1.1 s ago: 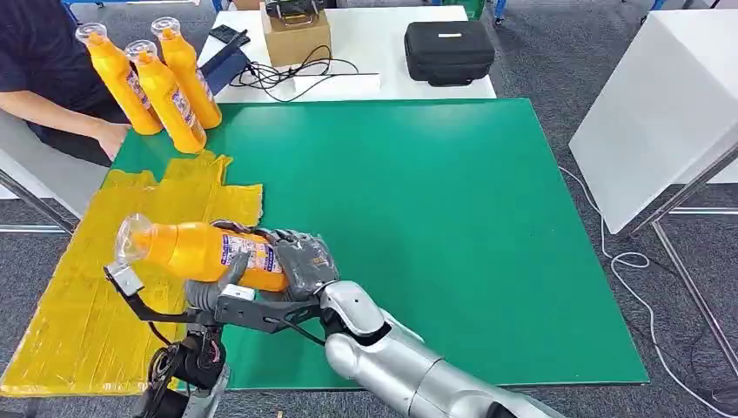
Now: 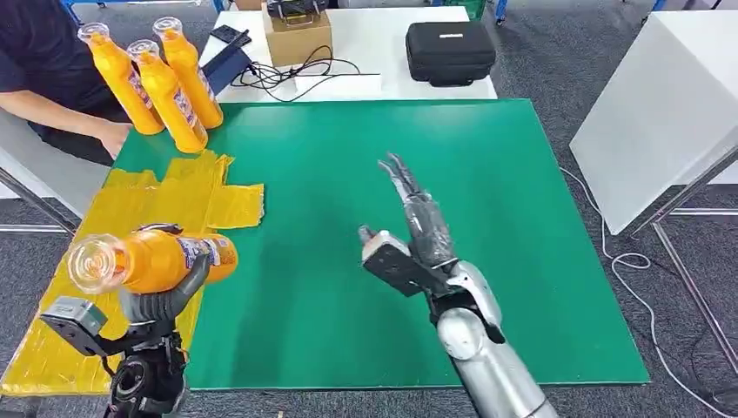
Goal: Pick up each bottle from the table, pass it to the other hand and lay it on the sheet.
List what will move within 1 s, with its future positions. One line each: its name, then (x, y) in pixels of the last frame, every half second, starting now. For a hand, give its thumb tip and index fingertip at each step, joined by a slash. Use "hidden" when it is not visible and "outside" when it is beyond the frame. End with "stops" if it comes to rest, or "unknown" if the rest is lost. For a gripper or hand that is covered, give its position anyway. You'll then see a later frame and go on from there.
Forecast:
orange drink bottle: (159, 261) (157, 251) (199, 248)
left robot hand: (204, 256)/(173, 229) (209, 241)/(170, 215) (217, 266)/(231, 225)
right robot hand: (364, 230)/(379, 162) (419, 229)/(422, 165) (431, 222)/(430, 158)

